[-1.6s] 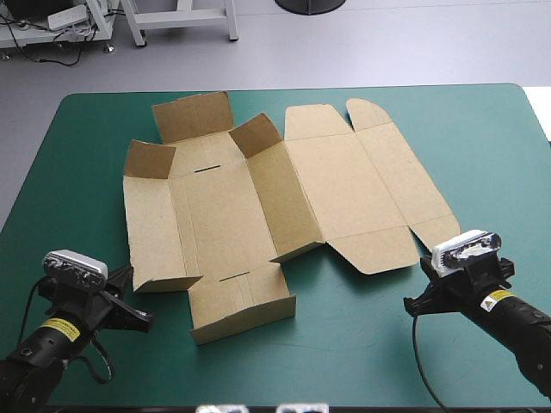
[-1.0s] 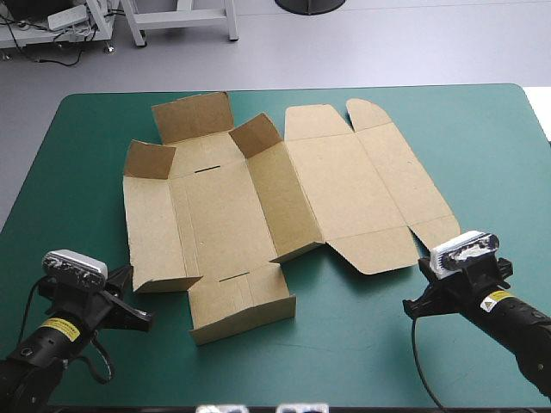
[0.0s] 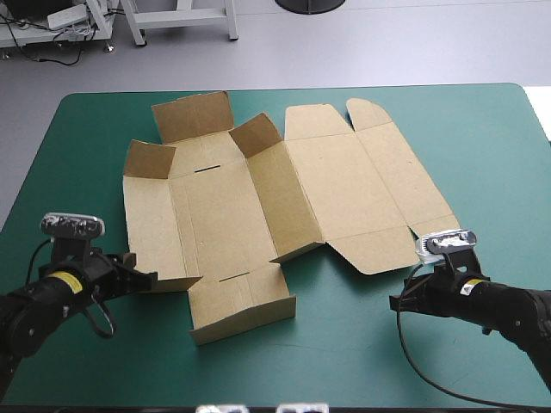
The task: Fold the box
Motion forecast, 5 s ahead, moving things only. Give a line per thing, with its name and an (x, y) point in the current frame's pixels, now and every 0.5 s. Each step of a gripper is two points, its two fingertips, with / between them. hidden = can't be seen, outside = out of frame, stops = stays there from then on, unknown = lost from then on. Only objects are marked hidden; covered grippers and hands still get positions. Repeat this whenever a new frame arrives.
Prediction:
brown cardboard box: (278, 206) (278, 206) (278, 206) (278, 206) (278, 206) (278, 206) (275, 204) (262, 193) (267, 229) (276, 261) (284, 264)
left gripper: (132, 255)/(133, 261) (134, 254)/(133, 262) (137, 254)/(133, 264) (154, 252)/(144, 269) (165, 249)/(153, 269) (168, 252)/(159, 265) (158, 247)/(156, 251) (137, 215)/(133, 218) (147, 205)/(143, 205) (163, 186)/(160, 183) (190, 170)/(187, 166)

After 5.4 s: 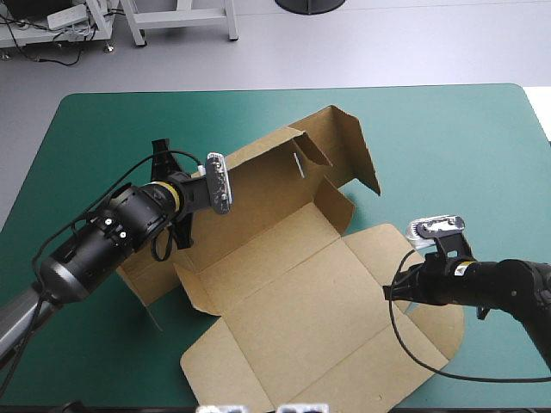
brown cardboard box: (292, 269) (248, 261) (251, 267) stops
left gripper: (207, 178)/(205, 174) (206, 166)/(205, 162) (212, 176)/(211, 172) stops
right gripper: (396, 278)/(399, 274) (391, 255)/(394, 252) (376, 218)/(379, 214) (351, 138)/(354, 134) (334, 114)/(336, 111) (333, 139)/(335, 136) (329, 155)/(331, 151) (324, 167)/(326, 163) (321, 182)/(322, 176) (319, 191)/(323, 180) (317, 196)/(328, 178)

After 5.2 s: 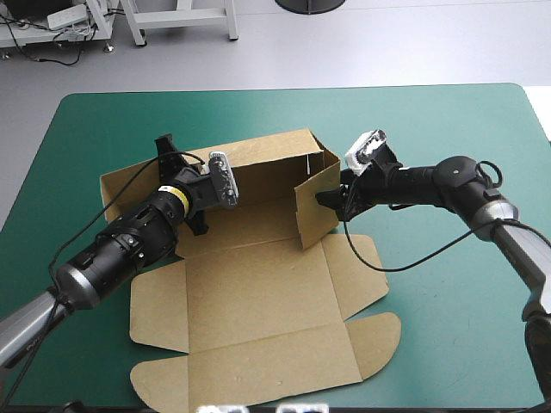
brown cardboard box: (247, 268) (247, 268) (247, 267) (247, 265) (247, 267) (248, 270) (248, 271) (250, 270) (264, 271) (276, 274) (288, 278)
left gripper: (211, 173)/(210, 169) (211, 173)/(210, 169) (212, 172)/(211, 168) (208, 170)/(206, 165) (214, 195)/(206, 175) (222, 224)/(207, 189) (214, 228)/(190, 188) (183, 195)/(151, 169) outside outside outside
right gripper: (316, 198)/(330, 176) (301, 194)/(317, 176) (299, 185)/(316, 172) (303, 184)/(312, 178) (303, 181)/(310, 177) (302, 178)/(309, 174) (304, 176)/(311, 172) (311, 175)/(318, 171) (327, 184)/(334, 181) (333, 183)/(340, 179) (339, 182)/(346, 178)

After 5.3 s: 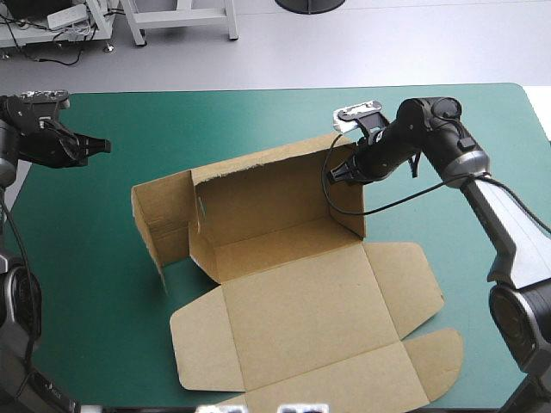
brown cardboard box: (295, 280) (294, 270) (294, 269) (294, 269) (294, 269) (297, 273) (302, 279) (308, 285) (307, 285) (305, 283) (304, 282)
right gripper: (343, 181)/(350, 177) (332, 175)/(352, 166) (339, 161)/(359, 145) (356, 190)/(378, 175) (340, 185)/(364, 171) (336, 185)/(358, 172) (341, 187)/(357, 177) (345, 189)/(356, 183) (340, 183)/(353, 177) (331, 175)/(349, 168) (324, 178)/(345, 168)

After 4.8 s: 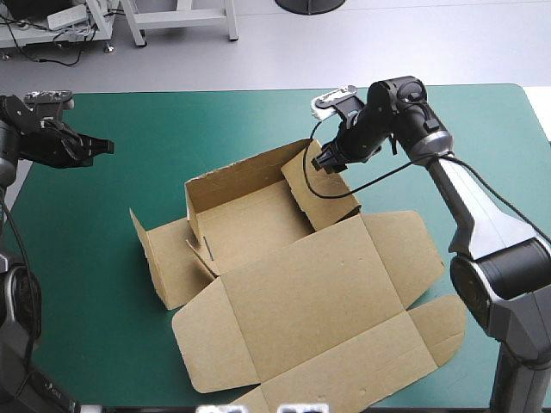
brown cardboard box: (304, 282) (304, 282) (304, 281) (319, 225) (333, 170) (331, 174) (329, 178) (331, 184) (337, 191) (342, 199) (334, 208)
left gripper: (92, 163)/(72, 157) (92, 163)/(73, 157) (97, 163)/(80, 158) (115, 165)/(105, 165) (133, 168)/(131, 171) (159, 160)/(158, 164) (186, 153)/(186, 157) (201, 148)/(201, 152) (208, 144)/(208, 149) (216, 141)/(216, 146) (216, 141)/(216, 146)
right gripper: (326, 170)/(347, 162) (319, 190)/(342, 178) (322, 196)/(337, 187) (370, 148)/(382, 141) (417, 101)/(425, 97) (415, 101)/(424, 97) (414, 101)/(423, 97) (413, 103)/(423, 99) (413, 106)/(423, 102) (413, 109)/(423, 106) (398, 113)/(407, 110)

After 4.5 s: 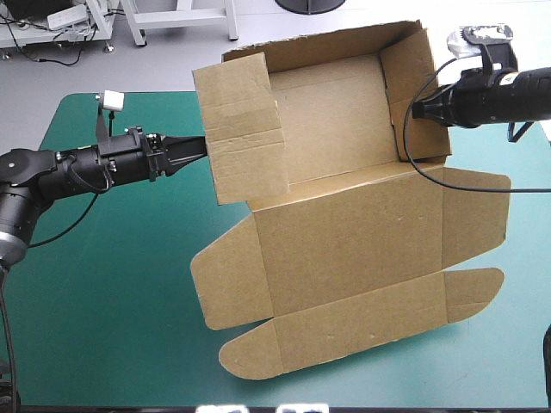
brown cardboard box: (343, 199) (334, 208) (321, 211) (302, 209) (293, 217) (291, 220) (277, 236) (268, 247) (273, 256) (278, 271) (279, 275)
left gripper: (216, 141)/(216, 146) (216, 141)/(216, 146) (215, 141)/(216, 147) (214, 136)/(214, 142) (209, 137)/(207, 142) (205, 136)/(195, 138) (199, 141)/(187, 141) (194, 154)/(185, 153) (202, 164)/(195, 163) (213, 179)/(206, 178) (217, 184)/(210, 183)
right gripper: (413, 109)/(423, 106) (398, 114)/(407, 110) (379, 117)/(388, 113) (360, 119)/(368, 116) (345, 127)/(354, 124) (345, 130)/(354, 127) (342, 145)/(350, 143) (337, 158)/(345, 156) (338, 165)/(346, 163) (339, 181)/(347, 179) (340, 188)/(348, 186)

